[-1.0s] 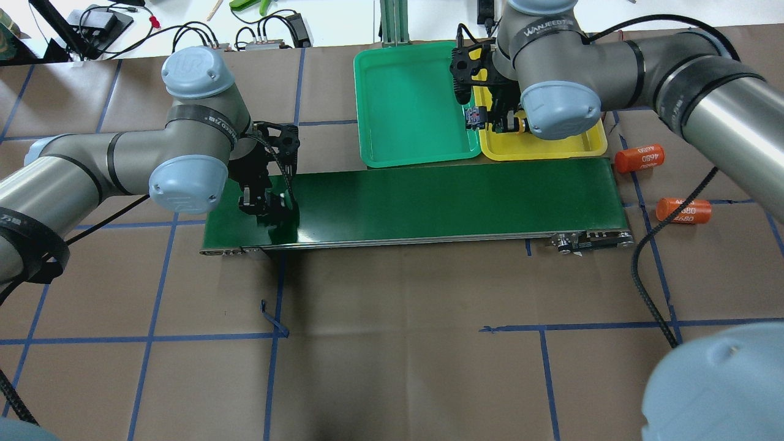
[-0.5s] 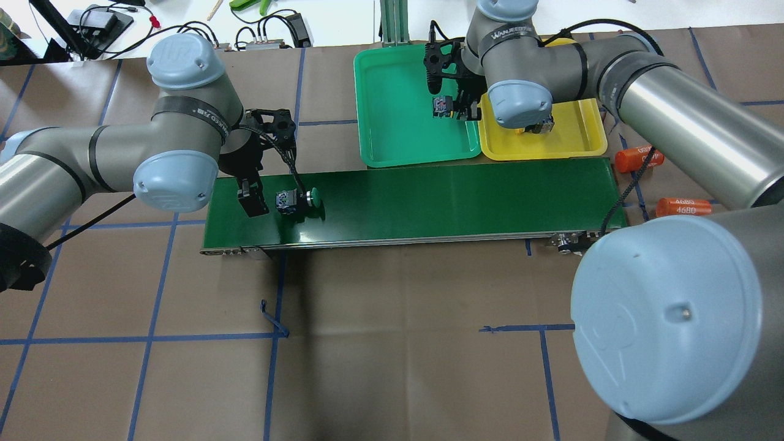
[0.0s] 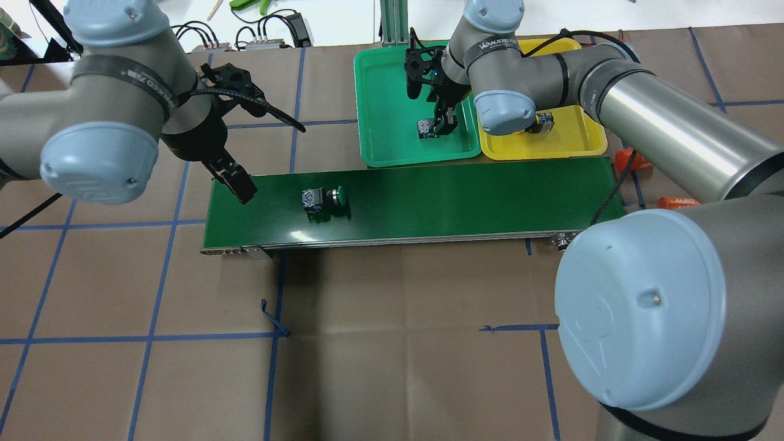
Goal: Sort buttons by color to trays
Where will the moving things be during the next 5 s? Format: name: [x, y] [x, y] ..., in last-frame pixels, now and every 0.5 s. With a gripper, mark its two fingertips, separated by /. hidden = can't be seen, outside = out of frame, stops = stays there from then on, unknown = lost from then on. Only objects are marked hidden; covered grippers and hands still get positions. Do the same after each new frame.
green push button: [323, 198] [348, 198] [369, 197] [397, 196] [422, 194] [445, 193] [468, 191] [493, 155] [503, 117] [472, 80] [452, 84]
robot's left gripper: [213, 166]/[247, 198] [180, 163]/[234, 179] [172, 171]/[235, 174] [176, 178]/[239, 177] [181, 179]/[243, 177] [179, 178]/[241, 176] stops
robot's right gripper: [435, 129]/[433, 101] [451, 145]/[449, 106] [422, 184]/[426, 143] [405, 205]/[407, 163] [433, 210]/[429, 168] [457, 213]/[453, 174] [476, 198]/[474, 183] [510, 173]/[508, 158] [519, 116]/[517, 99] [480, 83]/[479, 68] [443, 85]/[443, 70]

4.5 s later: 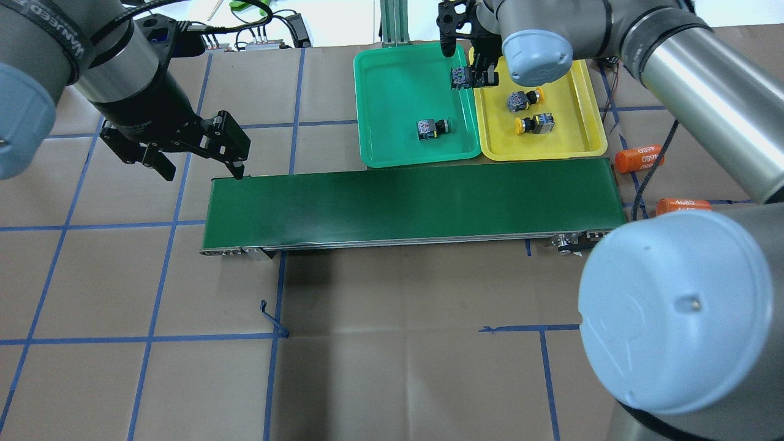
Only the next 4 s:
green push button: [469, 77] [451, 85] [433, 93] [426, 96] stops
robot's right gripper: [477, 82]/[476, 68] [442, 85]/[442, 69] [444, 85]/[447, 46] [470, 93]/[495, 59] [511, 100]/[566, 87] [551, 110]/[619, 102] [557, 149]/[629, 144] [546, 133]/[614, 129] [545, 131]/[613, 127]

